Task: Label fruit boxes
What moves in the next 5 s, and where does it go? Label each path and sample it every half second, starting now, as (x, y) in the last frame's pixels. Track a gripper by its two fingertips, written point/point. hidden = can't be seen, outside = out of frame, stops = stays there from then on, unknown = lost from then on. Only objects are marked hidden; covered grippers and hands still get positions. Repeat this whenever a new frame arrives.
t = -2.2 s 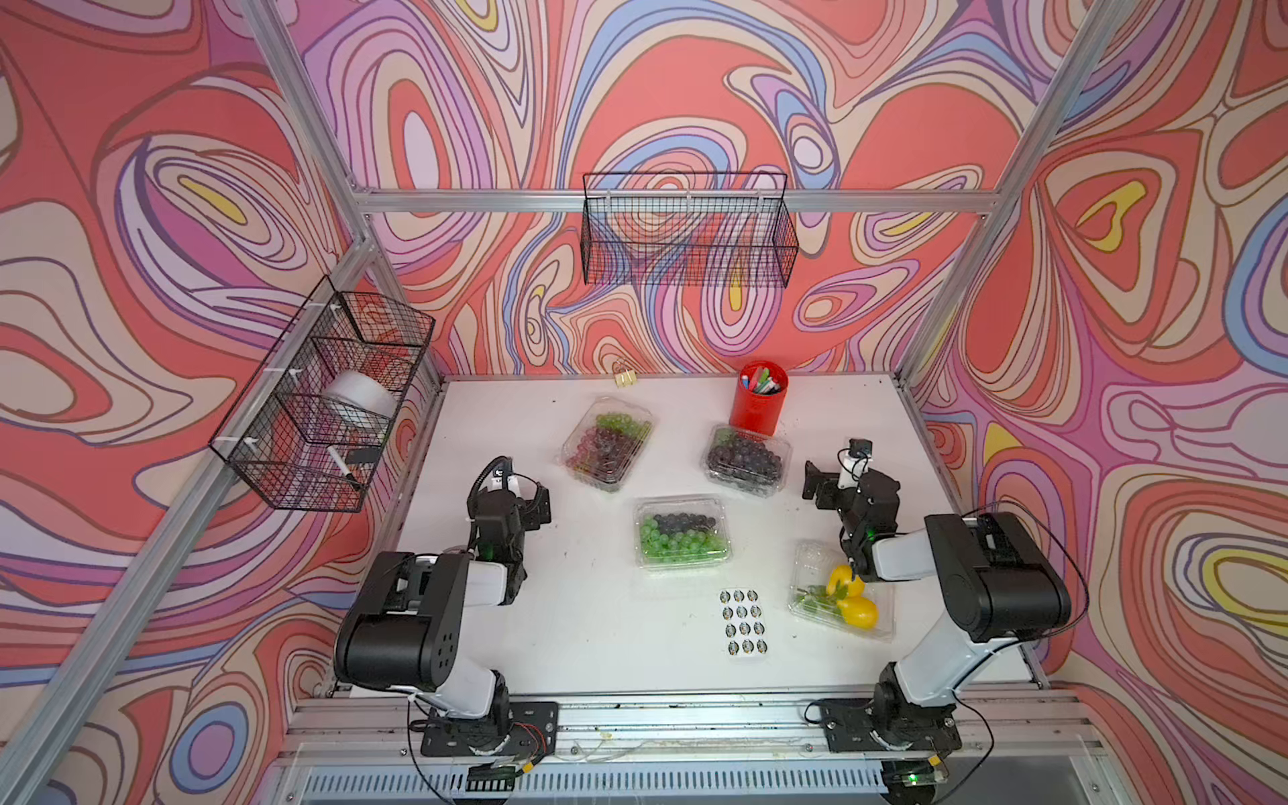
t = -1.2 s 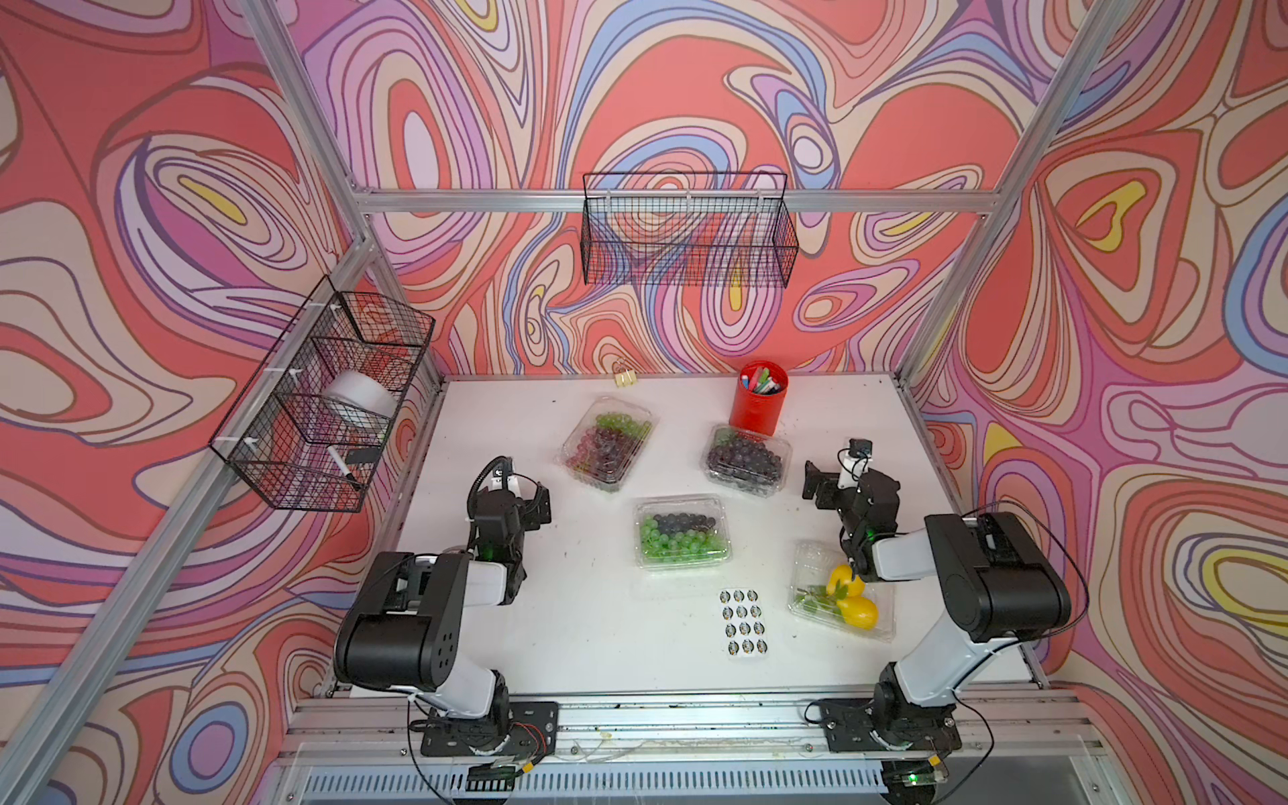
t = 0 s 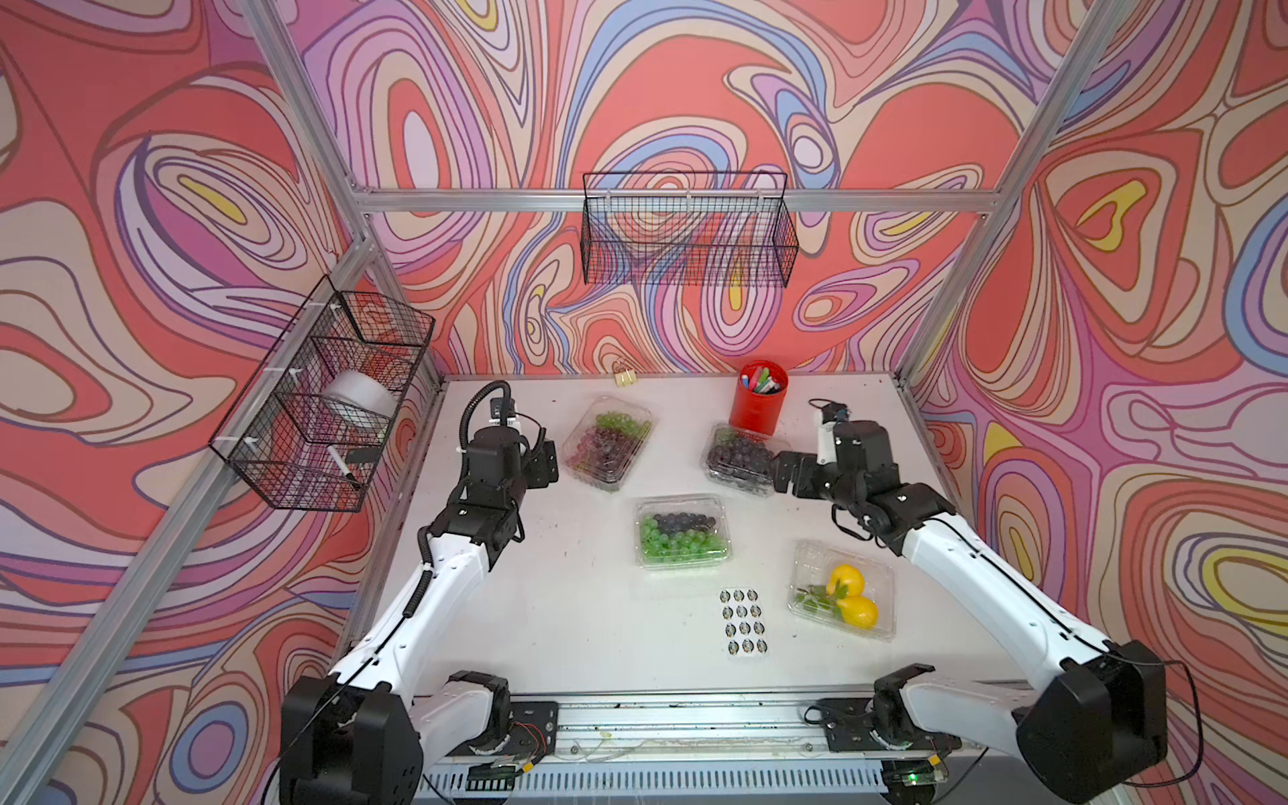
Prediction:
white sheet of round stickers: (743, 622) (743, 622) (743, 622) (743, 622) (743, 622) (743, 622) (741, 621) (741, 618) (743, 616) (749, 594) (728, 568)
robot's left gripper: (502, 446)/(547, 443) (516, 475)/(559, 468) (521, 480)/(563, 473) (520, 480)/(563, 473) (514, 481)/(557, 475) (512, 485)/(556, 478) (511, 486)/(555, 479) (511, 486)/(555, 480) (518, 485)/(555, 481) (552, 488)/(578, 488) (624, 495)/(642, 503)
robot's right gripper: (771, 463)/(818, 467) (694, 597)/(739, 593) (720, 625)/(757, 625) (719, 626)/(761, 626) (734, 621)/(755, 621) (724, 617)/(769, 616) (719, 621)/(765, 619) (727, 618)/(753, 617) (733, 617)/(753, 616) (740, 614)/(758, 613) (722, 579)/(739, 573)

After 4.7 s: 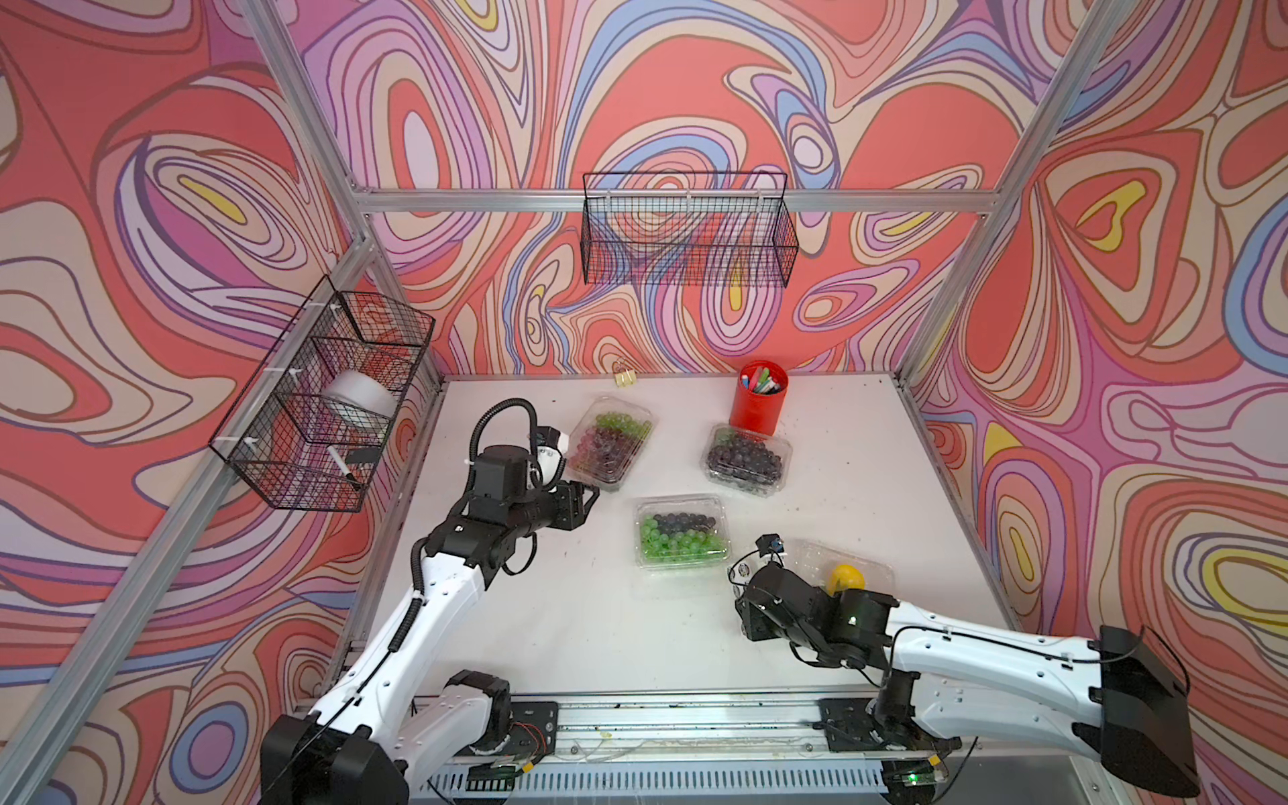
white sheet of round stickers: (749, 594) (714, 551) (702, 533) (698, 537) (695, 534) (689, 536) stops
robot's left gripper: (576, 489)/(598, 492) (652, 500)/(668, 513) (684, 513)/(695, 531) (690, 516)/(697, 529) (692, 520)/(692, 521) (684, 524)/(684, 524) stops
robot's right gripper: (737, 603)/(755, 601) (711, 568)/(728, 561) (695, 544)/(710, 536) (689, 545)/(702, 537) (686, 543)/(706, 529) (698, 540)/(711, 521) (692, 535)/(702, 513) (691, 532)/(697, 510) (691, 532)/(694, 518) (694, 532)/(700, 509) (687, 529)/(693, 504)

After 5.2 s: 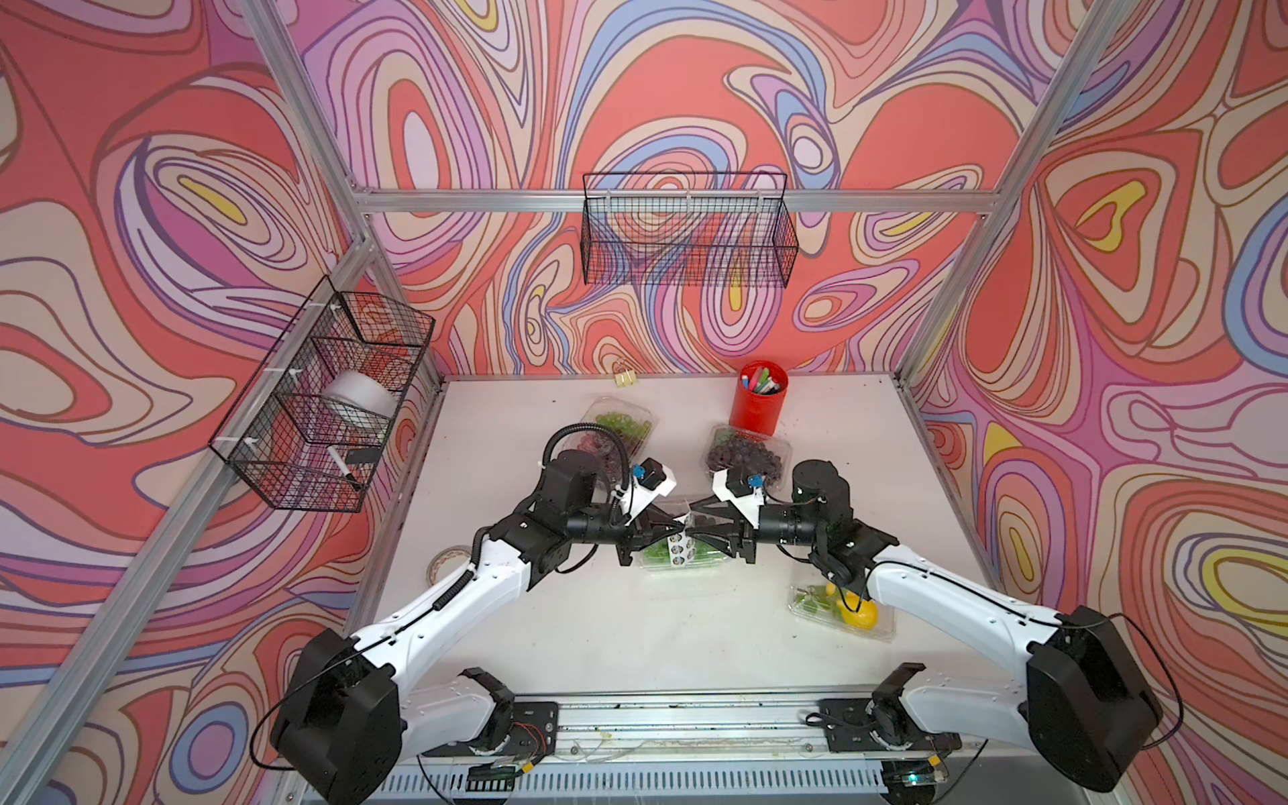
robot's right gripper: (687, 530)/(690, 508) (687, 529)/(690, 511) (693, 541)/(700, 500) (705, 539)/(706, 521) (703, 537)/(702, 527) (702, 532)/(702, 532) (701, 539)/(701, 538) (702, 531)/(702, 530) stops

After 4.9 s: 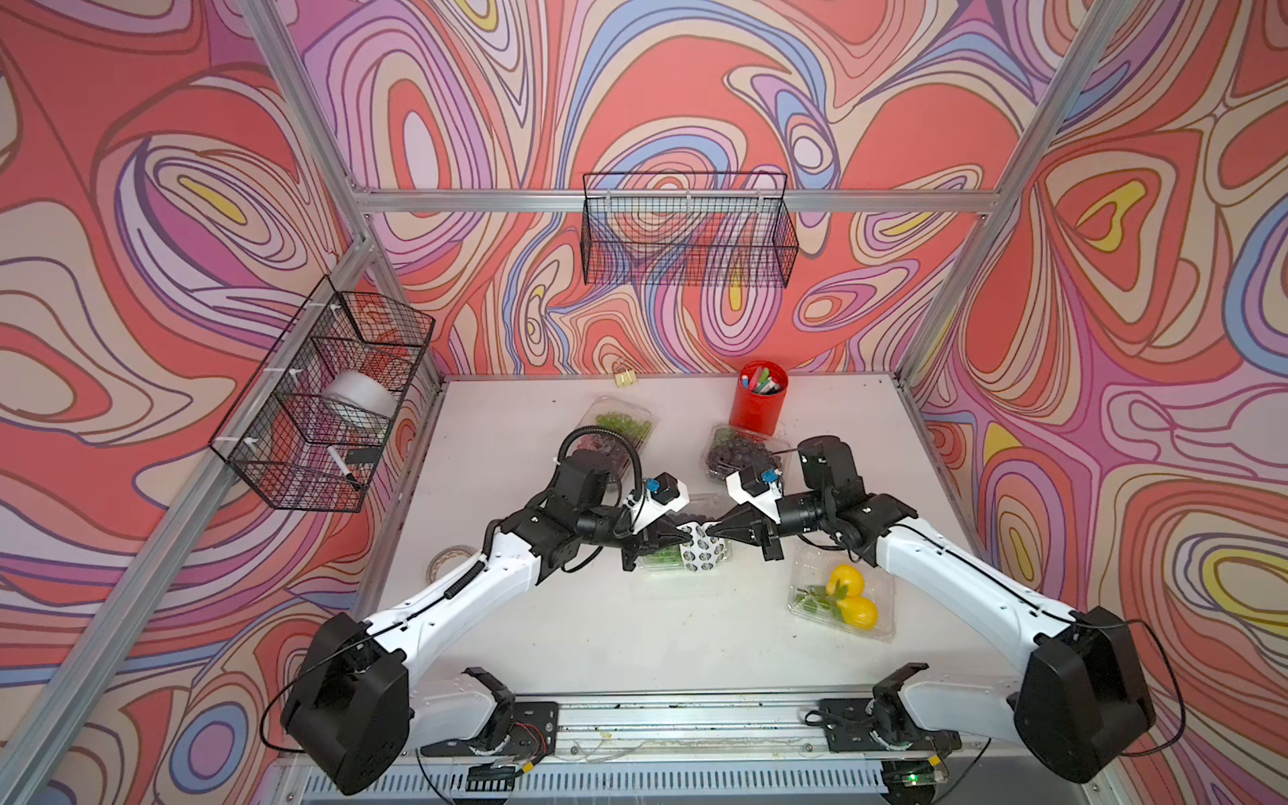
white sheet of round stickers: (700, 547) (702, 541) (692, 519) (692, 517) (688, 519) (688, 517) (690, 517) (692, 516) (693, 514) (694, 512) (683, 507)
robot's left gripper: (690, 538)/(690, 539) (692, 533)/(692, 534) (683, 518)/(684, 518) (683, 517)/(683, 517) (684, 517)/(684, 517) (684, 517)/(684, 517) (685, 516)/(685, 517) (687, 514)/(687, 515) (689, 512)/(689, 512) (692, 508)/(692, 508) (682, 503)/(683, 504)
robot's right gripper: (707, 531)/(707, 530) (708, 527)/(708, 522) (731, 518)/(737, 497) (711, 520)/(714, 501) (699, 513)/(701, 496) (698, 509)/(699, 501) (698, 508)/(698, 507) (700, 512)/(700, 511) (701, 514)/(701, 514) (703, 515)/(703, 515) (706, 500)/(706, 499)

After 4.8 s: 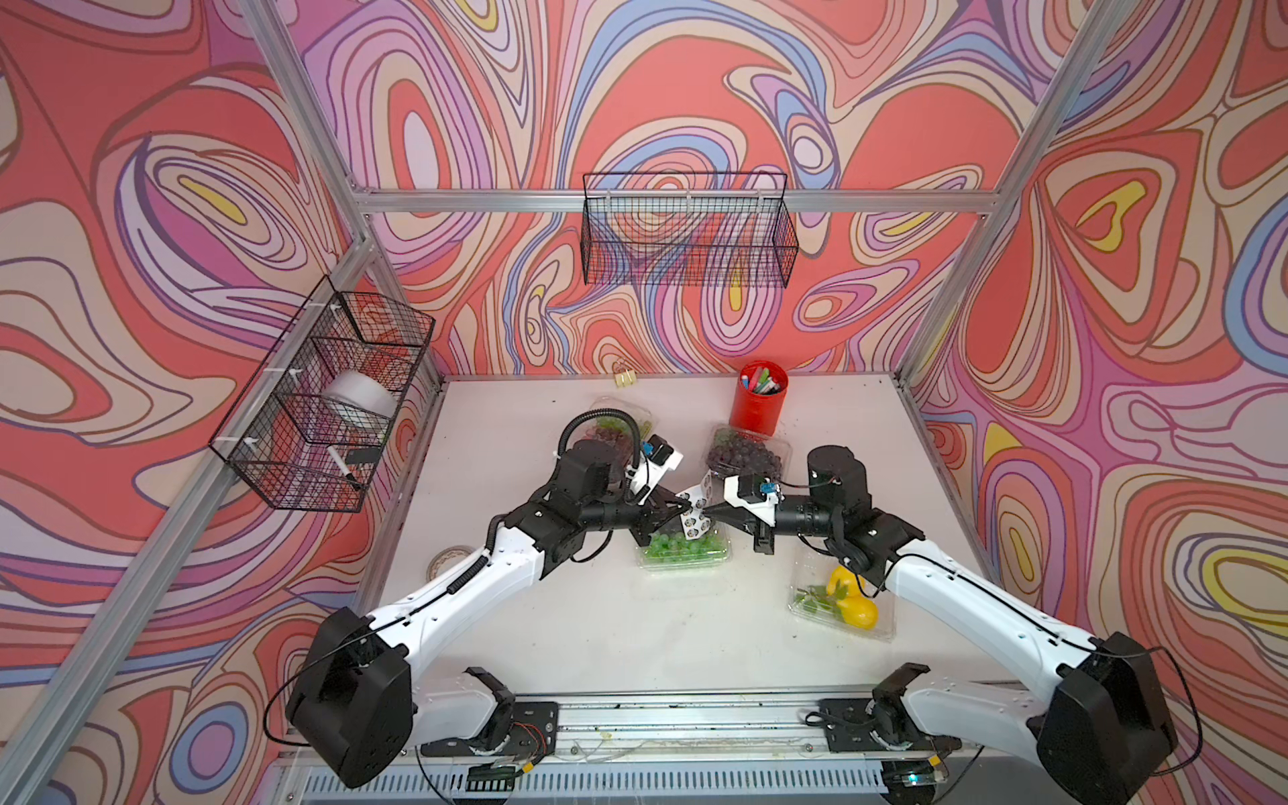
white sheet of round stickers: (694, 511) (666, 501) (655, 491) (649, 487) (648, 487) (648, 487) (648, 487) (648, 487) (649, 487) (651, 487) (673, 498)
robot's left gripper: (689, 506)/(689, 506) (667, 494)/(667, 494) (654, 482)/(654, 482) (649, 480)/(649, 480) (650, 480)/(650, 480) (650, 480)/(650, 480) (650, 480)/(650, 480) (650, 480)/(650, 480) (650, 480)/(650, 480) (651, 481)/(651, 481) (668, 493)/(668, 493)
robot's right gripper: (704, 513)/(704, 512) (715, 474)/(716, 473) (738, 454)/(738, 455) (758, 457)/(758, 457) (767, 462)/(768, 462) (771, 461)/(775, 463) (773, 459)/(781, 461) (775, 453)/(779, 454) (770, 462)/(773, 463) (768, 459)/(776, 460) (752, 441)/(765, 440)

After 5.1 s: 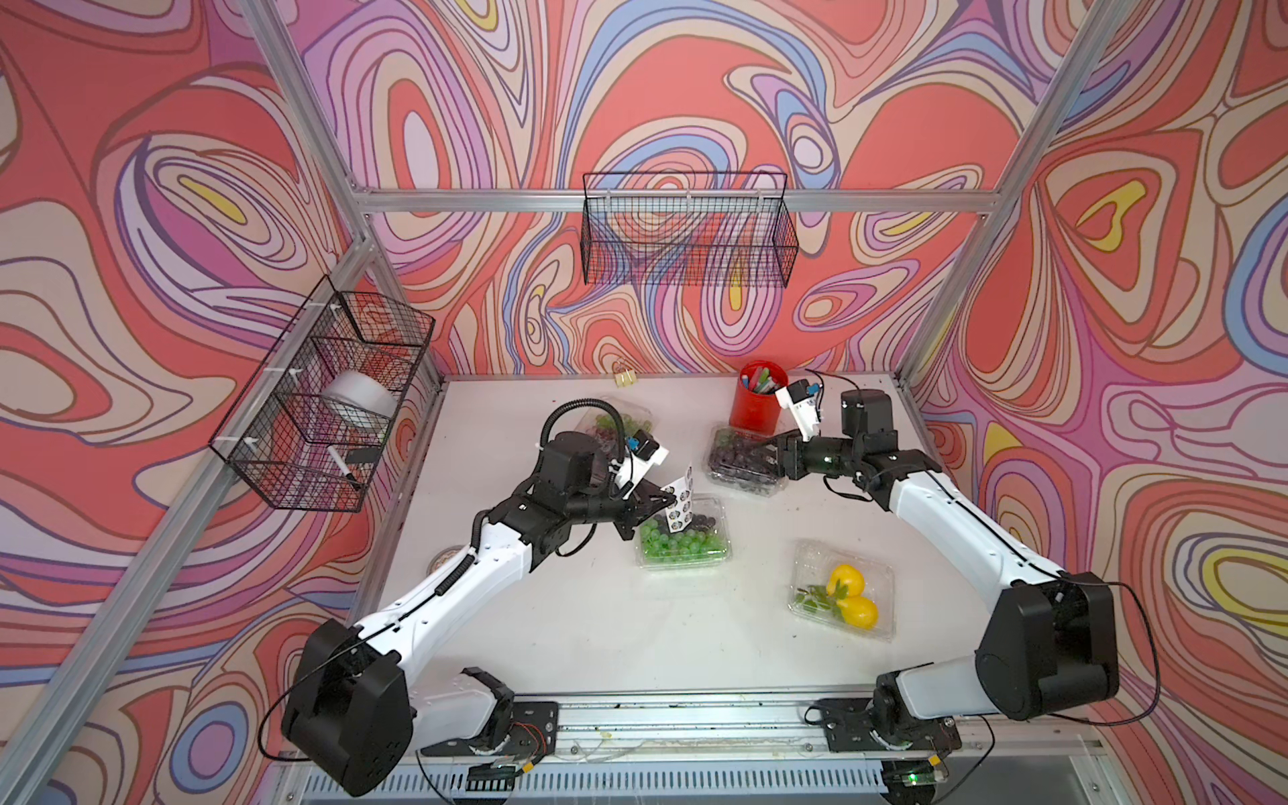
white sheet of round stickers: (678, 501) (696, 513) (696, 515) (697, 515) (700, 514) (700, 512) (702, 513) (696, 499) (693, 493) stops
robot's right gripper: (745, 451)/(757, 447) (719, 492)/(720, 469) (712, 503)/(709, 488) (713, 503)/(709, 493) (711, 497)/(711, 497) (710, 492)/(710, 491) (704, 493)/(704, 492) (714, 492)/(715, 478) (716, 500)/(719, 484) (702, 501)/(704, 485) (696, 499)/(697, 484)

